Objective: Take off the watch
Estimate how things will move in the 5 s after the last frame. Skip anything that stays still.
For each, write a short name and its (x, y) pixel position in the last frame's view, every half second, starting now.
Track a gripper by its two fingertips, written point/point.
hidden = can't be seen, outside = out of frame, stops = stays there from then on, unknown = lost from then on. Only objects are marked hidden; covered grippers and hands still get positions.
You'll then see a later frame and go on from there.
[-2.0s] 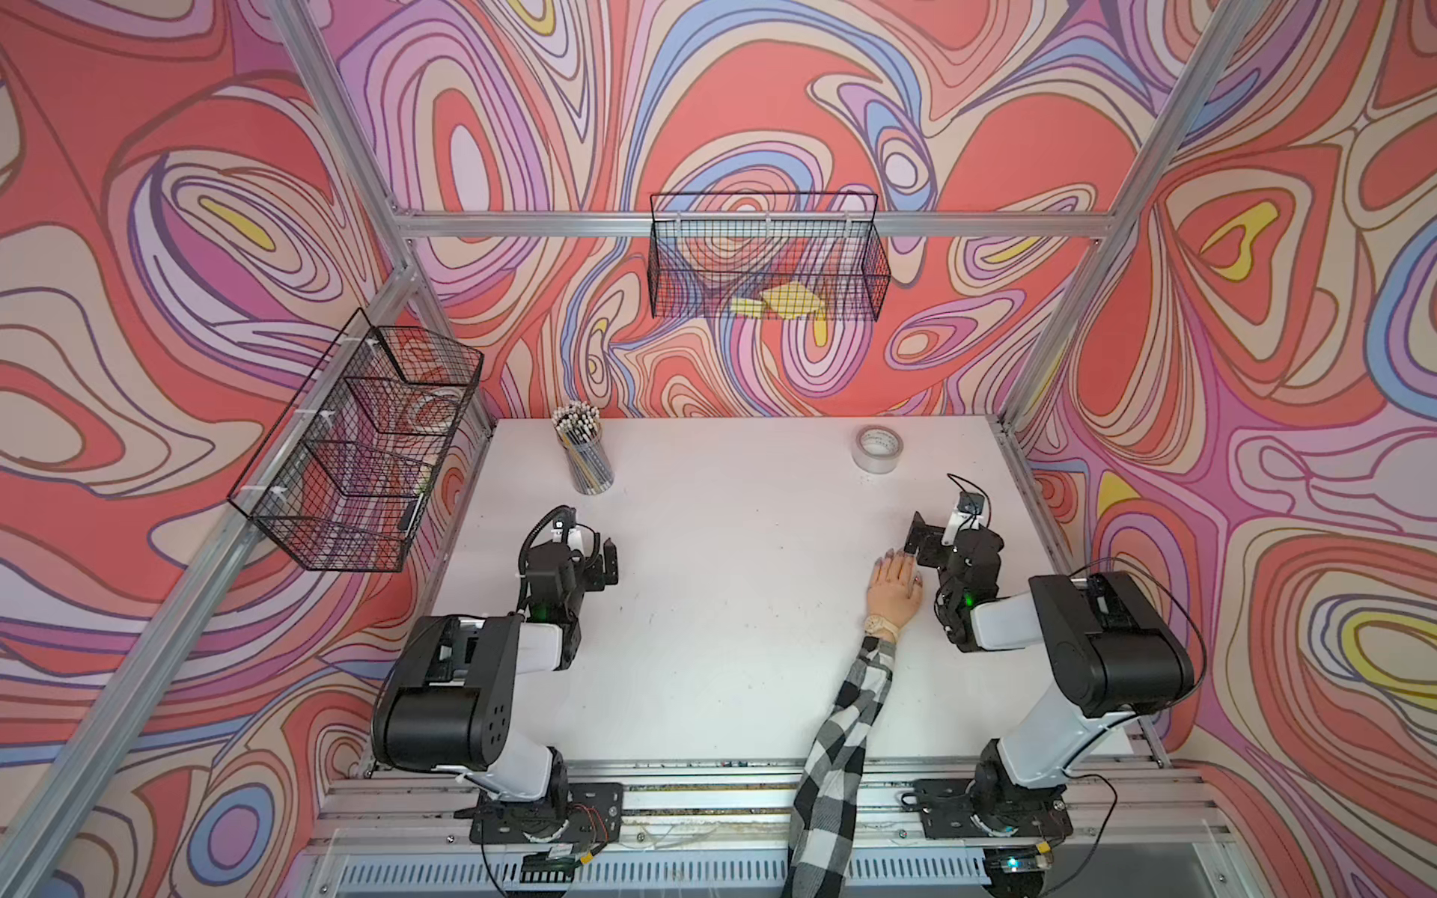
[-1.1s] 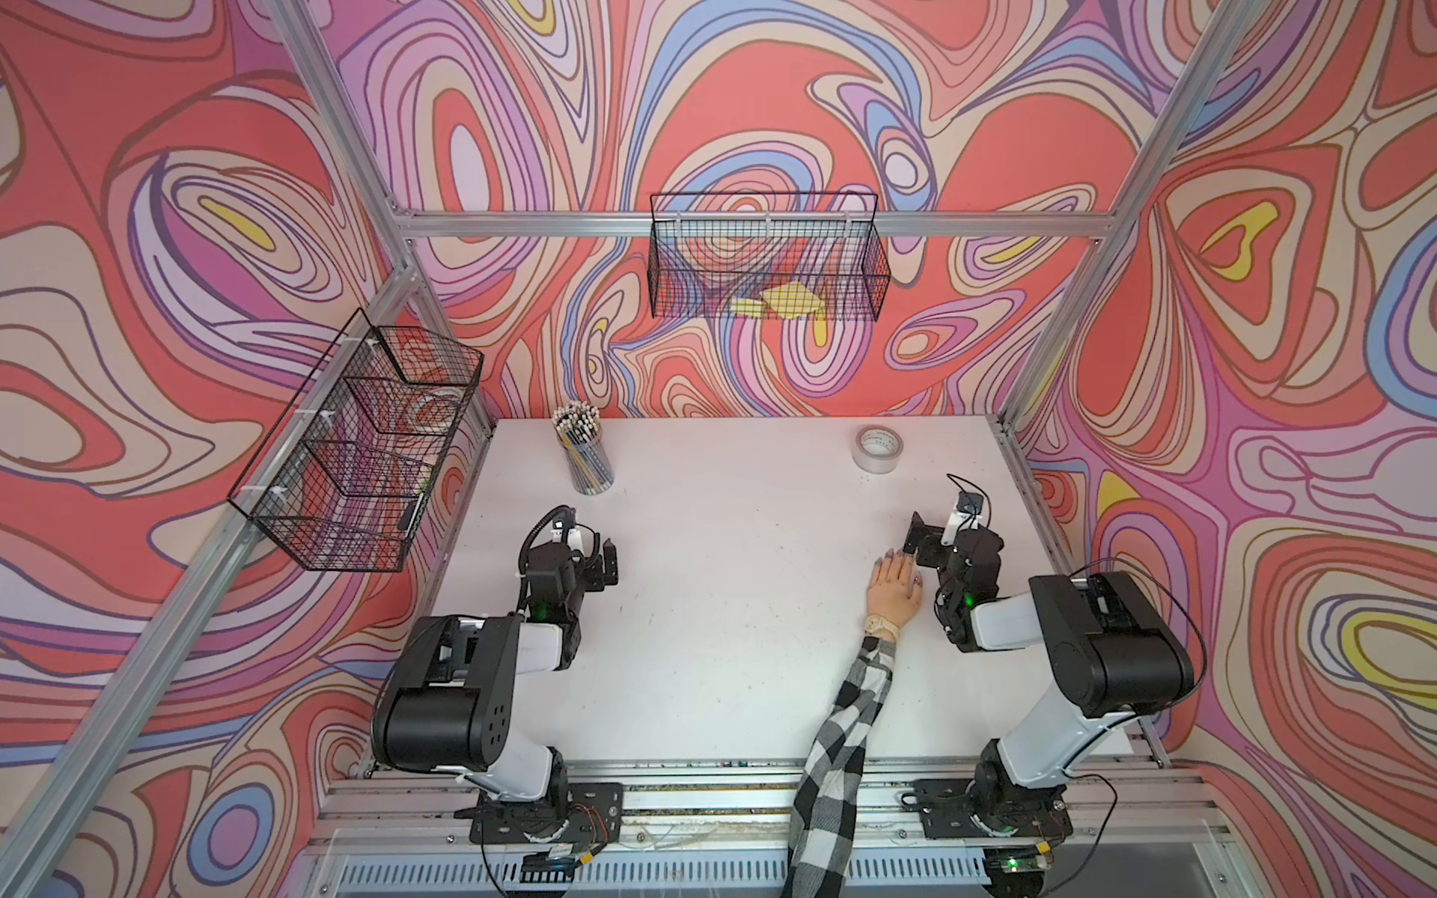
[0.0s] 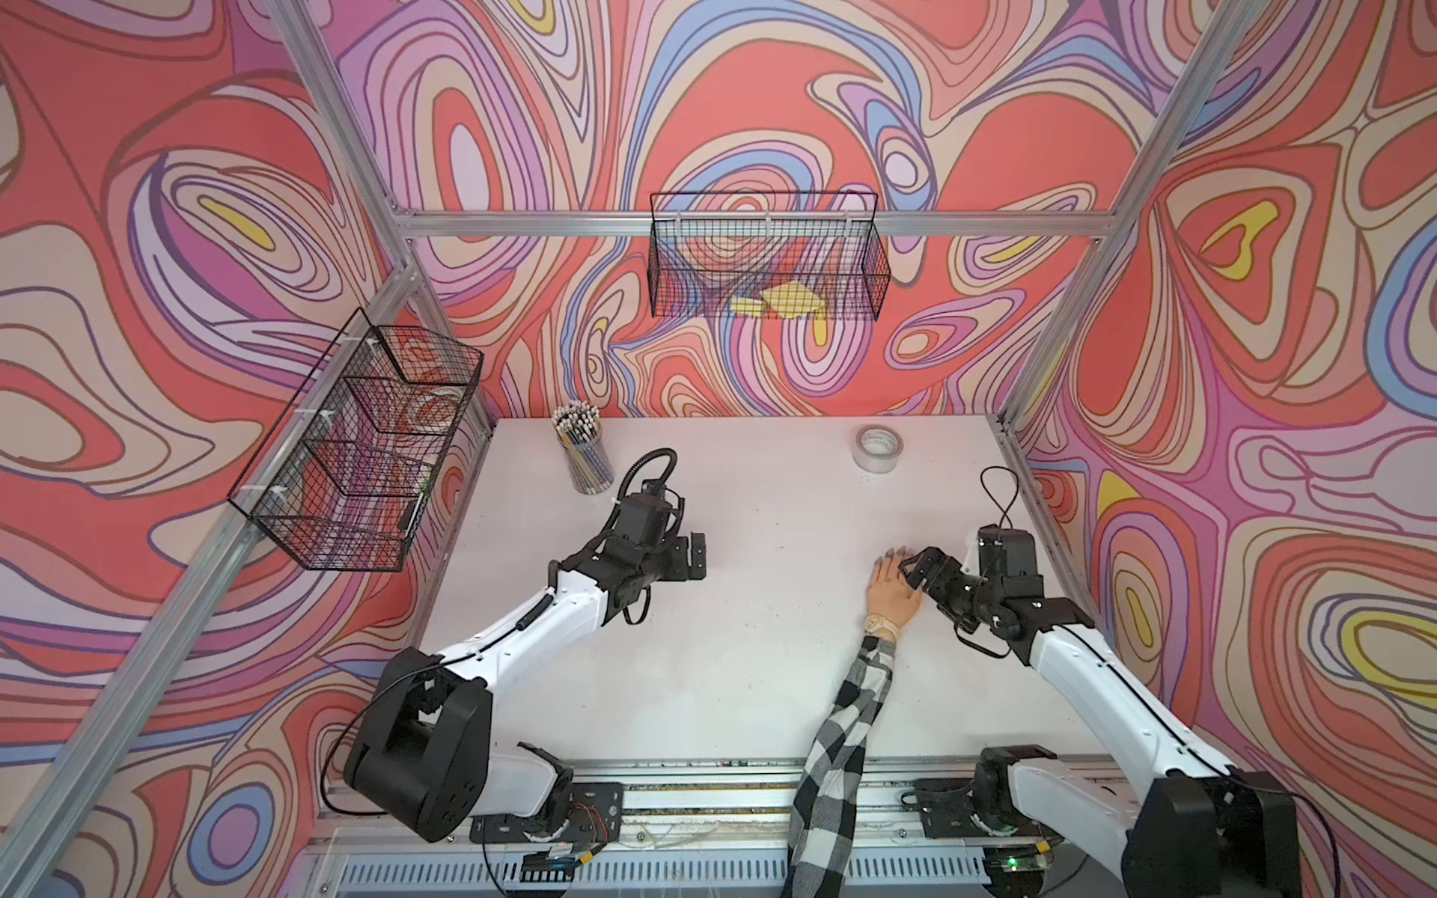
beige wristwatch: (880, 626) (880, 626) (880, 626) (880, 626) (878, 626) (878, 624) (874, 616) (826, 597) (763, 590) (745, 588) (741, 588)
mannequin arm in checkered sleeve: (849, 723) (849, 723) (849, 723) (849, 723) (849, 723) (847, 721) (844, 719) (820, 709) (771, 709) (758, 709) (757, 709)
robot's left gripper: (652, 549)/(704, 549) (738, 586)/(789, 598) (815, 608)/(866, 635) (825, 628)/(875, 658) (827, 637)/(877, 667) (829, 636)/(879, 665) (778, 578)/(831, 594) (712, 568)/(765, 575) (674, 570)/(729, 572) (651, 574)/(706, 572) (664, 588)/(713, 579)
robot's right gripper: (902, 567)/(937, 597) (895, 593)/(926, 626) (889, 591)/(919, 624) (882, 600)/(911, 633) (874, 591)/(897, 620) (879, 603)/(889, 615) (879, 592)/(888, 603) (825, 572)/(836, 578) (747, 557)/(771, 561) (716, 559)/(745, 566) (740, 568)/(770, 575)

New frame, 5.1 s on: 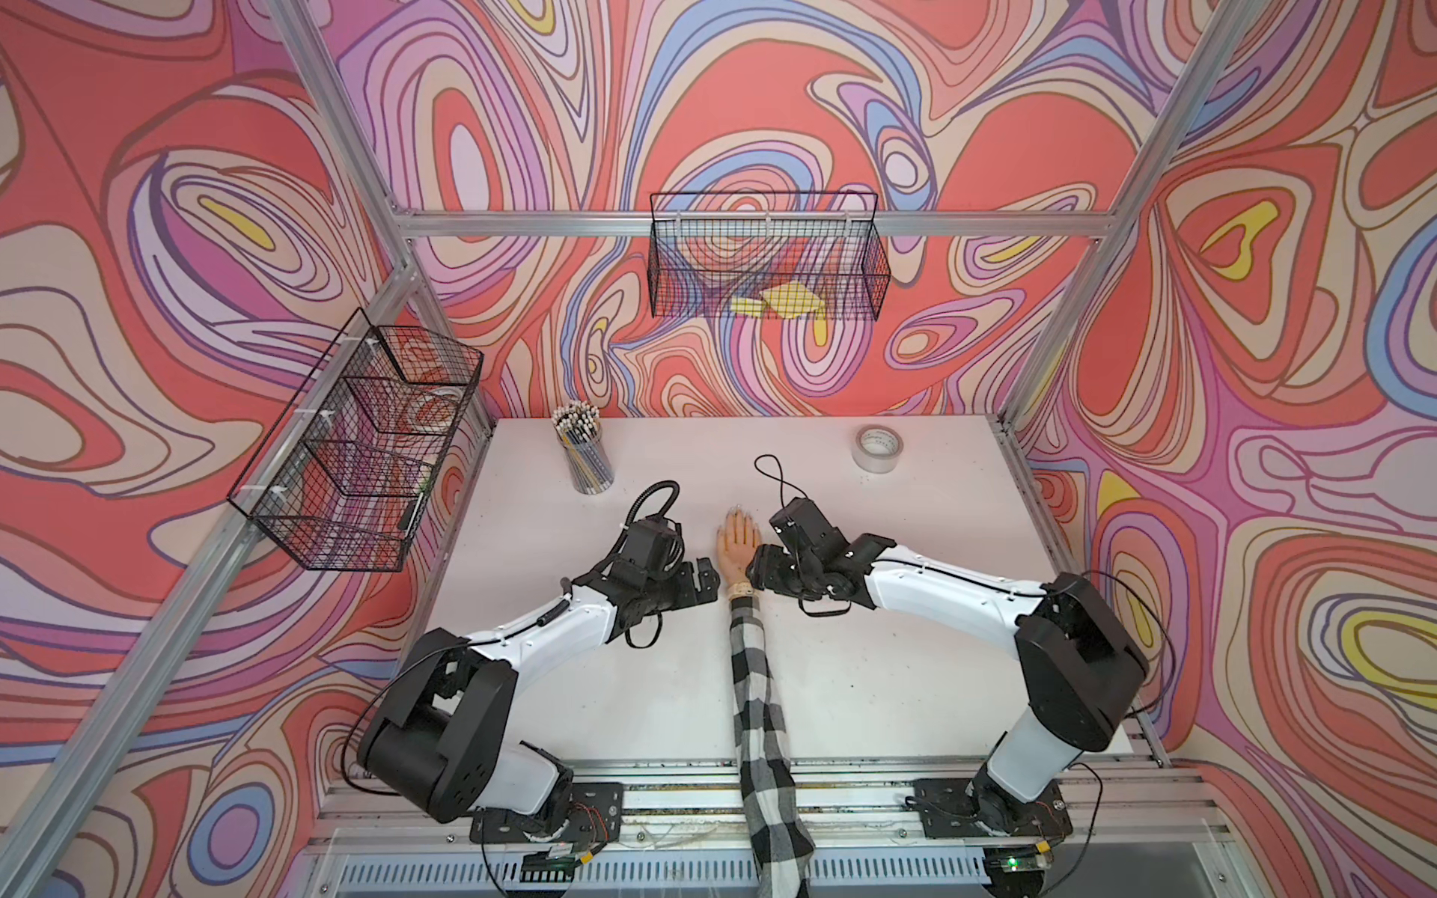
robot's left gripper: (670, 591)/(718, 579) (680, 594)/(724, 579) (683, 599)/(724, 584) stops
robot's right gripper: (748, 572)/(779, 579) (746, 579)/(771, 585) (737, 575)/(759, 581) (739, 587)/(758, 591) (739, 583)/(759, 586) (742, 583)/(749, 584) (745, 580)/(759, 586) (735, 574)/(763, 579) (737, 585)/(759, 587) (748, 585)/(751, 585) (744, 577)/(763, 585)

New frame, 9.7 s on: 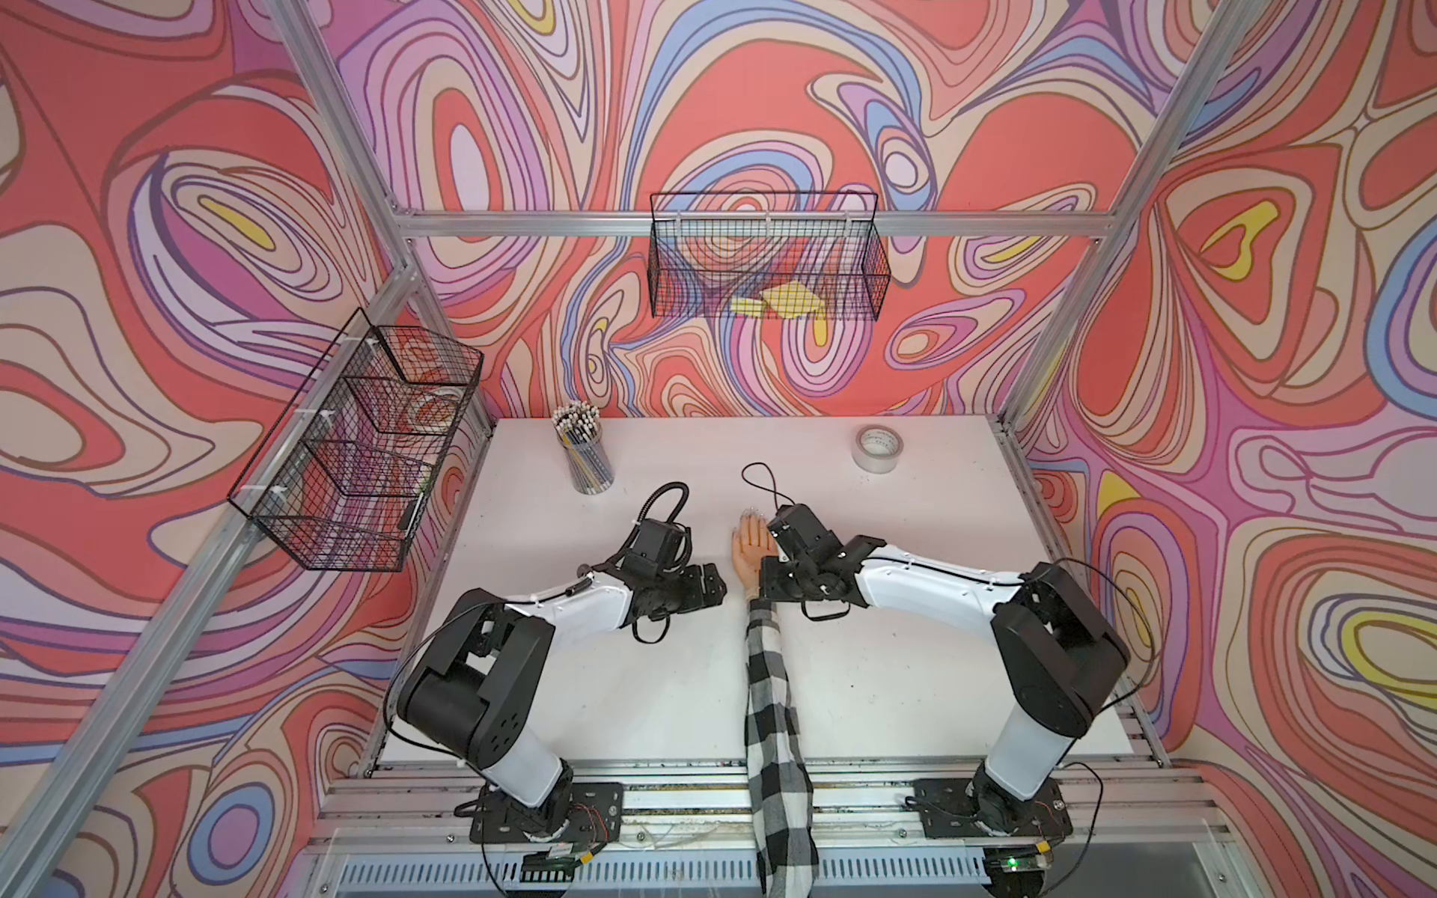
robot's left gripper: (684, 601)/(725, 590) (685, 601)/(726, 590) (687, 598)/(729, 587) (682, 584)/(725, 571) (681, 584)/(724, 571) (679, 584)/(722, 570) (682, 585)/(724, 571) (685, 586)/(726, 572) (690, 585)/(731, 571) (702, 592)/(743, 580) (712, 601)/(755, 591)
robot's right gripper: (763, 585)/(765, 585) (752, 571)/(770, 575) (747, 582)/(775, 581) (725, 576)/(760, 570) (726, 581)/(762, 571) (731, 584)/(766, 573) (754, 584)/(777, 578) (759, 580)/(781, 576) (770, 578)/(786, 576) stops

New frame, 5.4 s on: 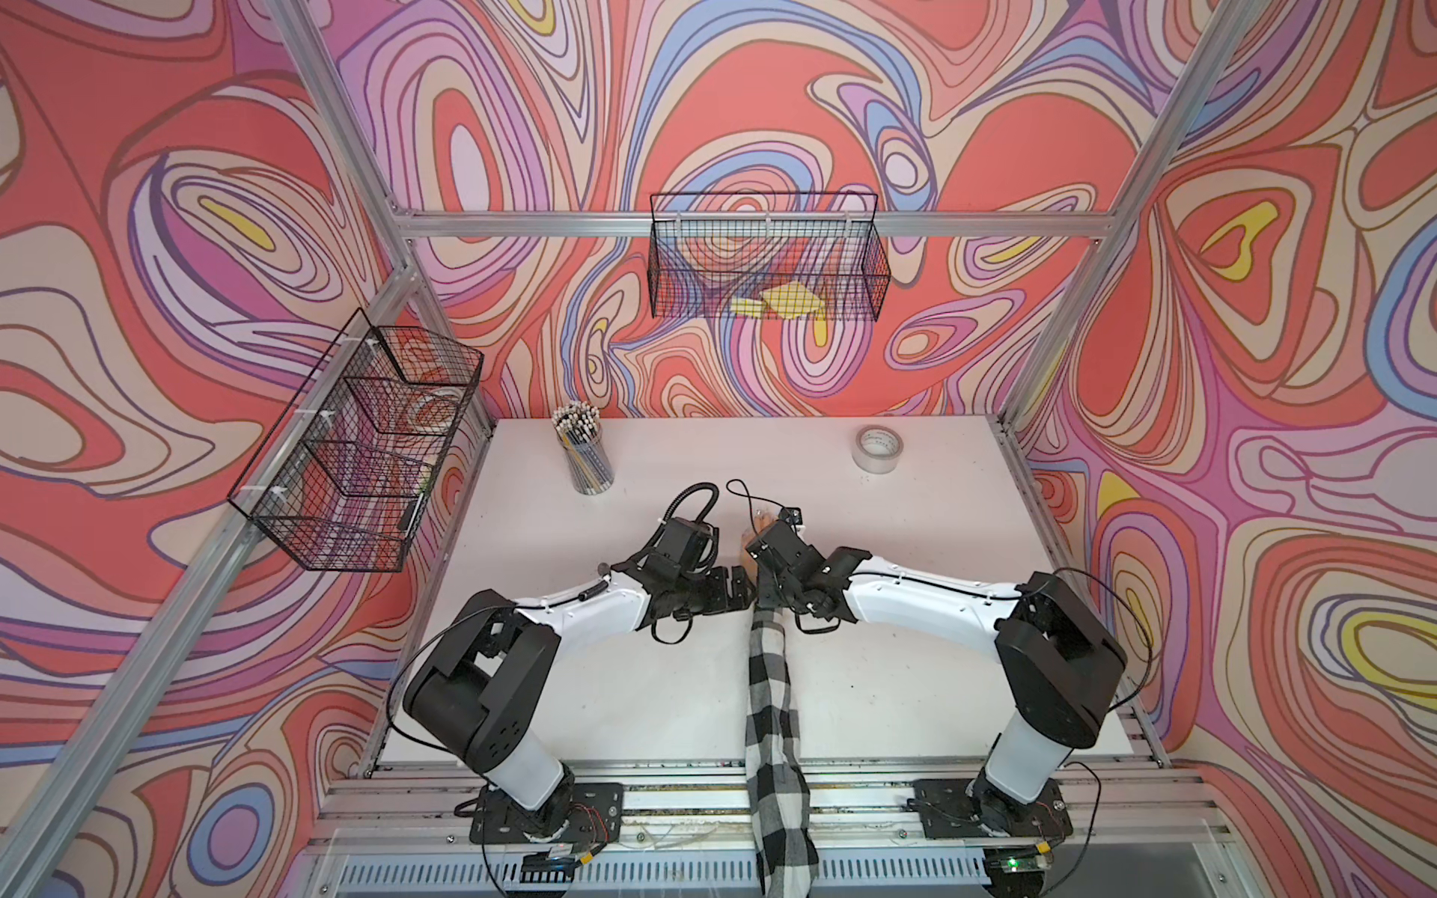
robot's right gripper: (776, 581)/(776, 581) (772, 580)/(772, 580) (774, 579)/(775, 579) (777, 578)/(777, 578) (774, 579)/(775, 579) (775, 579)/(776, 579) (775, 579)/(776, 579) (779, 579)/(779, 579) (802, 596)/(803, 597) (795, 596)/(796, 596) (777, 575)/(778, 575)

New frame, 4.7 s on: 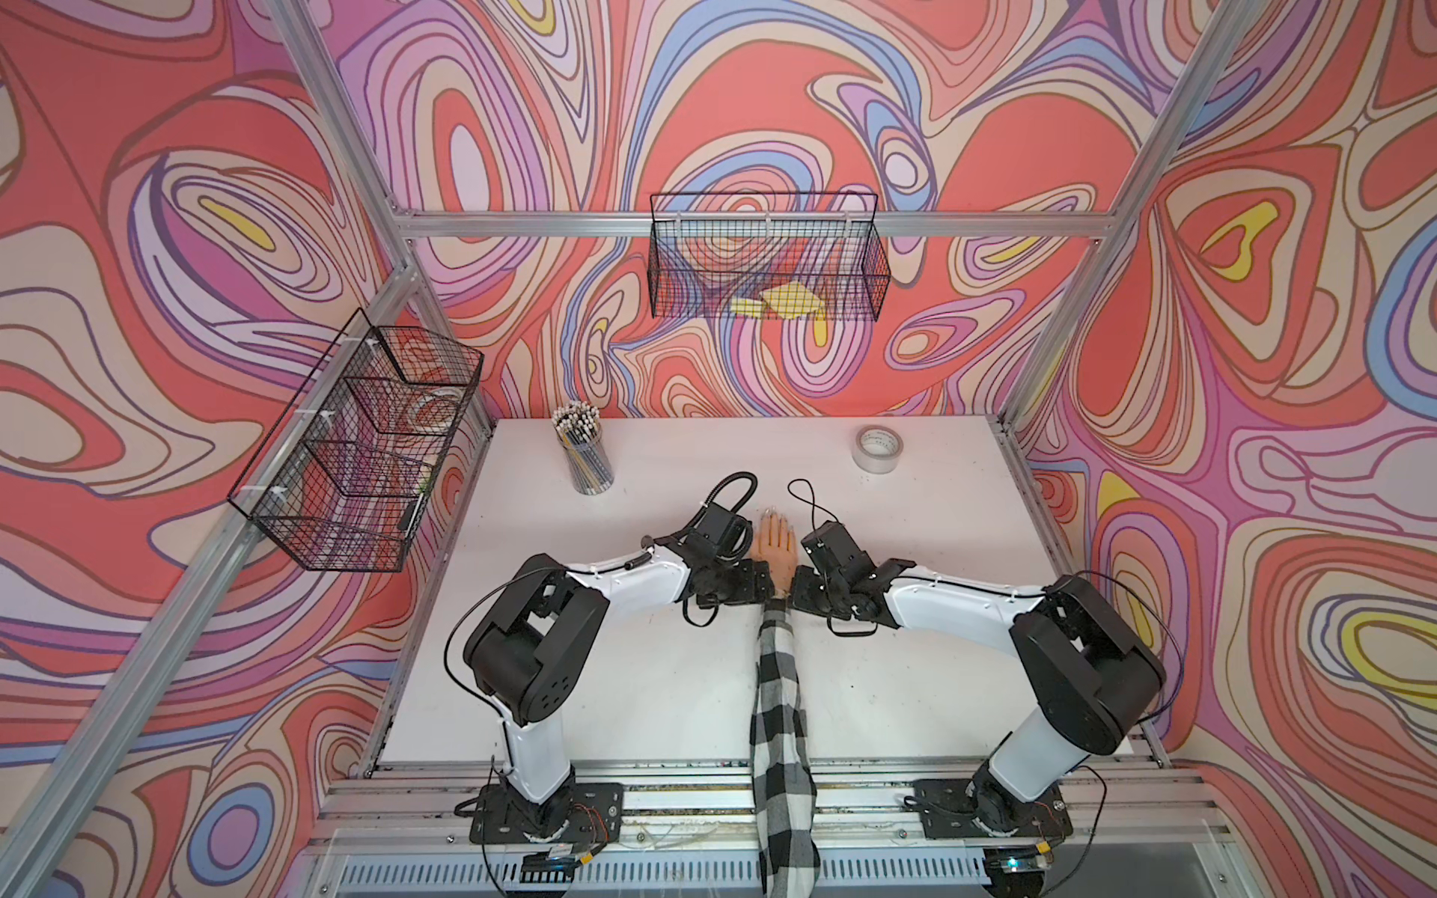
robot's right gripper: (794, 595)/(795, 595) (773, 574)/(774, 575) (773, 576)/(773, 576) (776, 575)/(777, 575) (785, 578)/(785, 578) (801, 598)/(802, 599) (797, 596)/(797, 596) (782, 580)/(783, 580) (784, 581)/(785, 581) (794, 591)/(795, 591) (768, 569)/(768, 569)

